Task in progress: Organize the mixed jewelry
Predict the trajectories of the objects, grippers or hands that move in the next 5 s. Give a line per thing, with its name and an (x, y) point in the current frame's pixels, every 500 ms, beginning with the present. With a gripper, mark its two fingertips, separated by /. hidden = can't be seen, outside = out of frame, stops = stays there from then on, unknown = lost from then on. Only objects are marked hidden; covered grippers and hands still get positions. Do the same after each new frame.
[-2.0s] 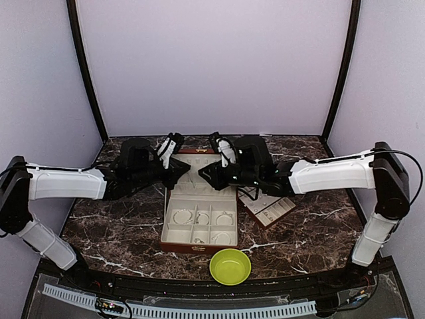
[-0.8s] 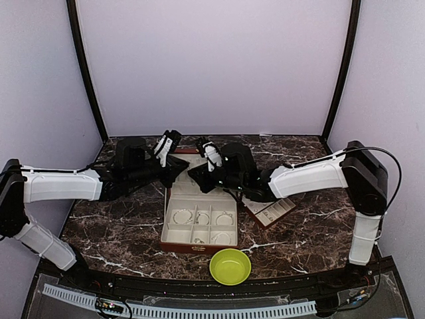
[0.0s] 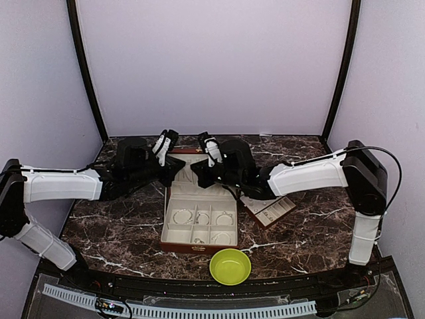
robot's left gripper: (184, 163)/(184, 163) (186, 158)/(187, 158) (186, 161)/(186, 161) (185, 159)/(185, 160) (184, 158)/(185, 158) (185, 160)/(185, 161) (185, 162)/(186, 162) (186, 161)/(186, 162) (186, 161)/(186, 161) (183, 163)/(189, 164) (174, 161)/(183, 163)
robot's right gripper: (192, 167)/(192, 167) (195, 164)/(195, 164) (195, 164)/(195, 164) (195, 163)/(196, 162) (196, 158)/(196, 158) (196, 157)/(196, 157) (195, 158)/(195, 158) (194, 159)/(194, 159) (193, 161)/(193, 161) (192, 161)/(194, 161) (194, 159)/(199, 159)

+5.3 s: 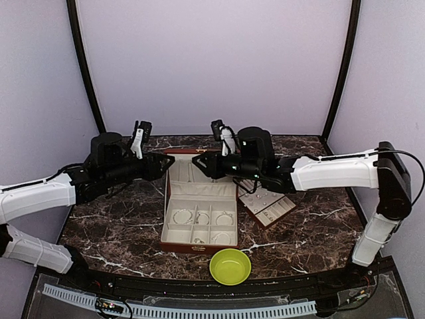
ring and earring tray: (265, 201) (265, 201) (265, 201) (265, 201) (265, 201) (266, 200) (267, 199) (269, 198) (269, 197) (269, 197) (280, 200)
robot's left gripper: (163, 157)/(173, 159) (133, 151)/(150, 154) (123, 148)/(141, 152) (123, 150)/(140, 154) (123, 150)/(141, 155) (123, 150)/(141, 155) (125, 151)/(142, 156) (126, 152)/(143, 156) stops
robot's right gripper: (193, 160)/(201, 159) (249, 173)/(259, 174) (295, 192)/(305, 194) (293, 200)/(300, 203) (293, 205)/(299, 207) (296, 203)/(299, 204) (302, 196)/(305, 197) (302, 195)/(304, 196) (301, 194)/(303, 195) (302, 193)/(303, 193) (313, 192)/(314, 193)

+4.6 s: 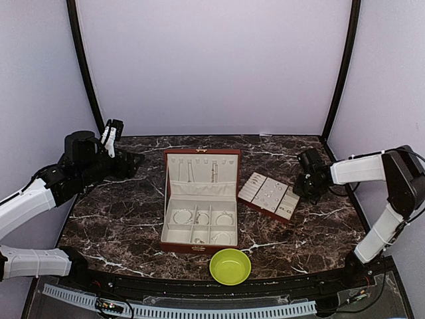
ring and earring tray: (269, 197) (281, 200) (286, 207) (286, 210) (285, 213) (276, 215) (259, 218) (239, 219) (218, 218) (201, 218) (203, 221)
robot's right gripper: (302, 192)/(303, 193) (315, 193)/(316, 193) (321, 196)/(322, 196) (318, 202)/(318, 203) (318, 201)/(319, 202) (308, 200)/(309, 200) (290, 201)/(291, 201) (274, 202)/(275, 203) (253, 200)/(253, 200) (237, 199)/(238, 199) (239, 201)/(239, 201)

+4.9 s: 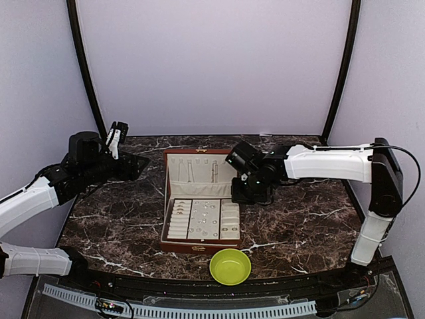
thin chain necklace: (191, 172) (190, 172) (187, 172) (182, 172) (181, 172) (181, 172) (181, 172) (181, 172) hidden hidden hidden
brown jewelry box: (201, 201) (200, 201) (198, 201) (194, 201) (193, 201) (193, 201) (193, 201) (193, 205) (193, 216) (193, 224) (193, 224)
ring and earring tray: (203, 221) (203, 221) (198, 221) (193, 222) (193, 222) (193, 222) (193, 222) (193, 222) hidden hidden hidden
robot's left gripper: (132, 156)/(148, 160) (132, 156)/(148, 160) (132, 156)/(148, 160) (132, 156)/(148, 160) (130, 156)/(147, 160) (132, 155)/(150, 156) (142, 142)/(155, 138) (153, 147)/(162, 146) (163, 159)/(163, 161) (150, 188)/(153, 196) (164, 222)/(173, 227)
robot's right gripper: (239, 201)/(239, 201) (237, 201)/(238, 201) (233, 201)/(233, 201) (221, 199)/(226, 200) (223, 197)/(239, 200) (243, 174)/(265, 179) (235, 159)/(249, 159) (217, 154)/(227, 151) (219, 167)/(223, 164) (222, 189)/(231, 183) (211, 227)/(223, 223)

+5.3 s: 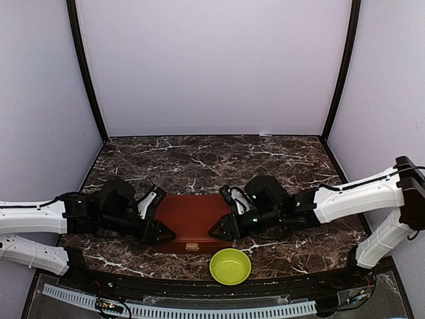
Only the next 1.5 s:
robot's left gripper: (166, 232)/(175, 237) (166, 234)/(176, 235) (170, 191)/(188, 193) (121, 159)/(139, 155)
robot's right gripper: (210, 234)/(221, 232) (207, 232)/(217, 231) (229, 197)/(249, 195) (293, 167)/(312, 172)

